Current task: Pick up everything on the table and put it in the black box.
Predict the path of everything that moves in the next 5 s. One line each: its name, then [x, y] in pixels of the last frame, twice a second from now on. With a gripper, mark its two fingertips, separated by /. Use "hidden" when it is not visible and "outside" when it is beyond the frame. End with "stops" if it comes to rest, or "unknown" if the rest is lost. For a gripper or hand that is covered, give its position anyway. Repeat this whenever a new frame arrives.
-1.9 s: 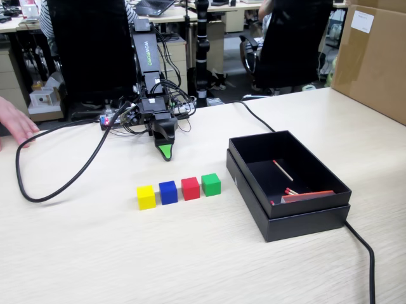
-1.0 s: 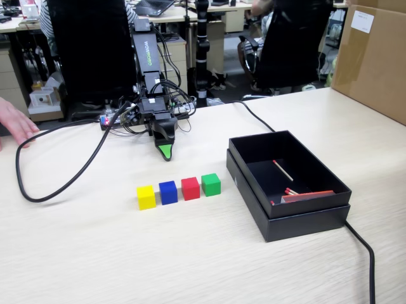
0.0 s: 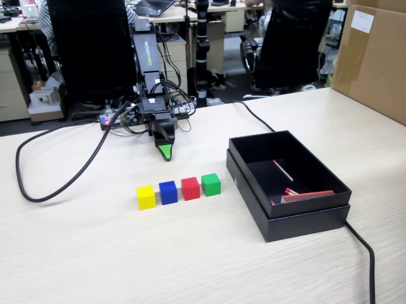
yellow cube: [146, 198] [146, 198] [146, 198] [146, 198] [146, 198] [146, 198] [146, 198] [146, 198] [146, 198] [154, 177] [167, 144]
black robot gripper: [168, 160]/[171, 142] [168, 160]/[171, 142] [168, 160]/[171, 142] [167, 159]/[173, 144] [161, 143]/[164, 139] [151, 144]/[151, 149] [144, 168]/[143, 179] [144, 187]/[142, 200] [144, 196]/[141, 210] [150, 180]/[150, 189] [161, 149]/[166, 153]

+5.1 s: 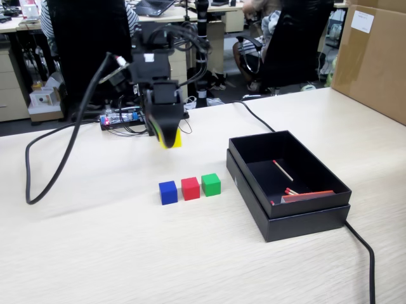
yellow cube: [170, 137] [251, 123] [263, 165] [265, 172] stops
black robot gripper: [164, 143]/[169, 146] [243, 129]/[256, 131] [256, 163]/[270, 173] [255, 163]/[274, 169] [216, 135]/[230, 132] [181, 131]/[187, 129] [168, 139]/[171, 141] [163, 156]/[165, 163] [164, 181]/[165, 195] [164, 192]/[166, 208] [162, 191]/[163, 204]

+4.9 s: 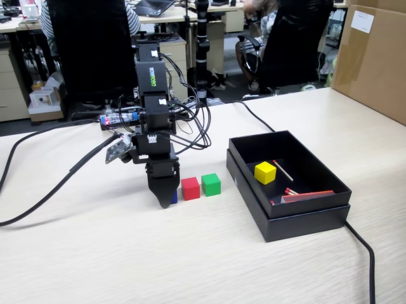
blue cube: [168, 193] [174, 168] [242, 125] [267, 147] [268, 152] [268, 157] stops
black robot gripper: [164, 194]/[166, 207] [169, 172]/[172, 181] [233, 132]/[247, 133] [257, 146]/[273, 151] [247, 135]/[265, 130] [237, 123]/[258, 110] [204, 127]/[216, 116] [183, 136]/[188, 129] [178, 142]/[180, 138] [178, 150]/[181, 156] [179, 172]/[183, 183]

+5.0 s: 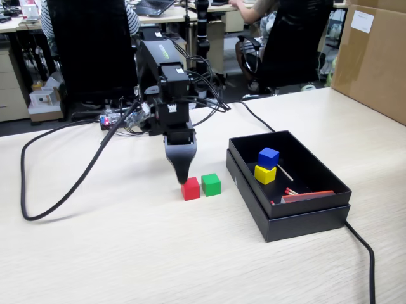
red cube: [190, 189] [190, 189] [189, 186] [184, 176] [224, 141] [257, 153] [260, 166] [258, 184] stops
black robot gripper: [179, 172]/[183, 183] [188, 186]/[192, 198] [186, 186]/[190, 198] [181, 178]/[183, 188] [216, 146]/[227, 150] [249, 154]/[264, 161] [253, 164]/[268, 174] [248, 165]/[272, 171] [228, 142]/[249, 141] [194, 130]/[204, 128] [186, 136]/[191, 136]

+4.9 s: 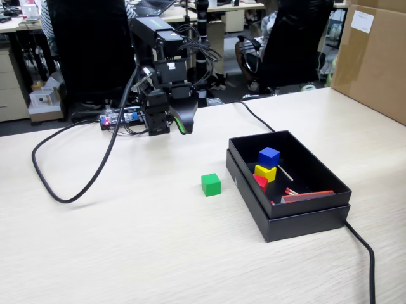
green cube: [211, 185] [211, 185] [211, 185] [228, 166] [245, 147] [263, 127] [261, 165] stops
black robot gripper: [184, 134]/[189, 132] [193, 146]/[201, 149] [202, 173]/[213, 184] [220, 159]/[232, 168] [238, 145]/[252, 151] [256, 132]/[271, 134] [254, 164]/[269, 175] [247, 161]/[272, 166] [206, 117]/[219, 102] [186, 132]/[193, 115] [170, 147]/[172, 128]

